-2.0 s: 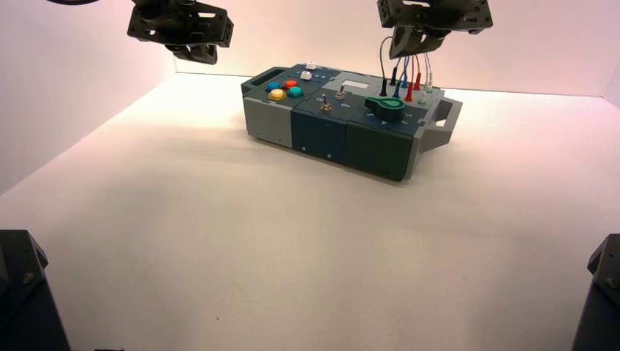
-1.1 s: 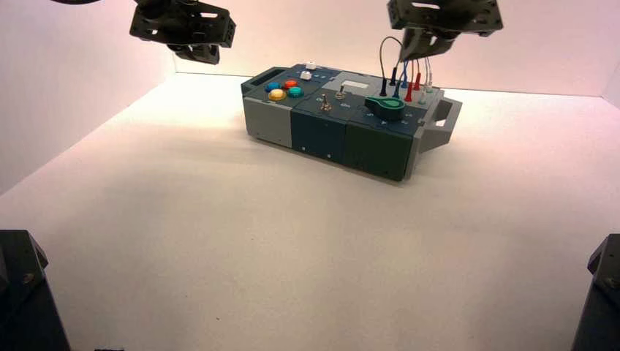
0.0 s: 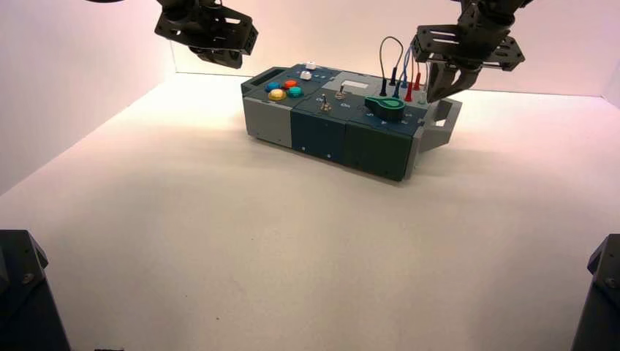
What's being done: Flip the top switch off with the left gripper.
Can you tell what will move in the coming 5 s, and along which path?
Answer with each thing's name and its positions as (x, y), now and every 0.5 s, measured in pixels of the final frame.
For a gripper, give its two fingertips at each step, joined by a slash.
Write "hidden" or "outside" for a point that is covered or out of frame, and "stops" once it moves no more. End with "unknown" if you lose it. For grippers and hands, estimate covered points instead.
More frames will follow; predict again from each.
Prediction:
robot's left gripper: (236, 63)/(237, 63) (237, 63)/(237, 63) (241, 63)/(241, 63) (287, 63)/(287, 63) (326, 66)/(326, 66) (346, 79)/(347, 80) (355, 81)/(356, 81) (346, 79)/(347, 79) (332, 80)/(332, 80) (343, 76)/(343, 76) (351, 75)/(351, 76)
robot's right gripper: (433, 96)/(433, 96) (441, 103)/(442, 103) (440, 113)/(440, 113) stops

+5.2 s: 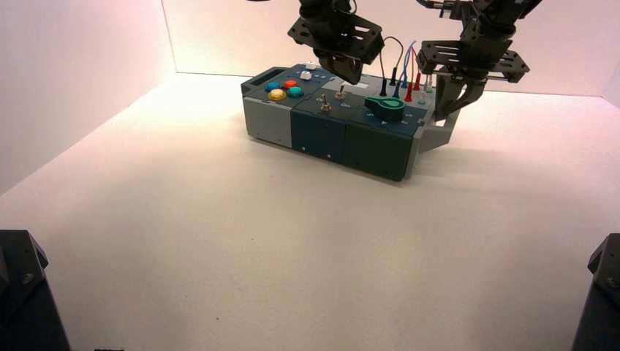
robot's left gripper: (358, 78)/(359, 78) (351, 88)/(352, 88) (348, 87)/(348, 87) (337, 88)/(337, 89) (316, 85)/(316, 85) (326, 70)/(326, 70) (303, 59)/(303, 59) (269, 32)/(269, 32) (265, 43)/(266, 43) (230, 46)/(230, 46) (211, 49)/(211, 49)
robot's right gripper: (440, 115)/(440, 115) (440, 116)/(440, 116) (439, 115)/(440, 115) (439, 115)/(439, 115) (439, 115)/(440, 115) (440, 115)/(440, 115) (441, 114)/(442, 114) (444, 110)/(444, 110) (452, 84)/(453, 84) (475, 75)/(476, 75) (501, 60)/(502, 60)

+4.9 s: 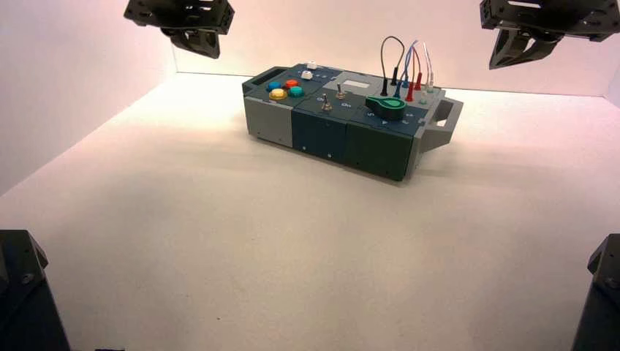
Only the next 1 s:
robot's left gripper: (215, 51)/(215, 51) (197, 42)/(197, 42) (186, 41)/(187, 41)

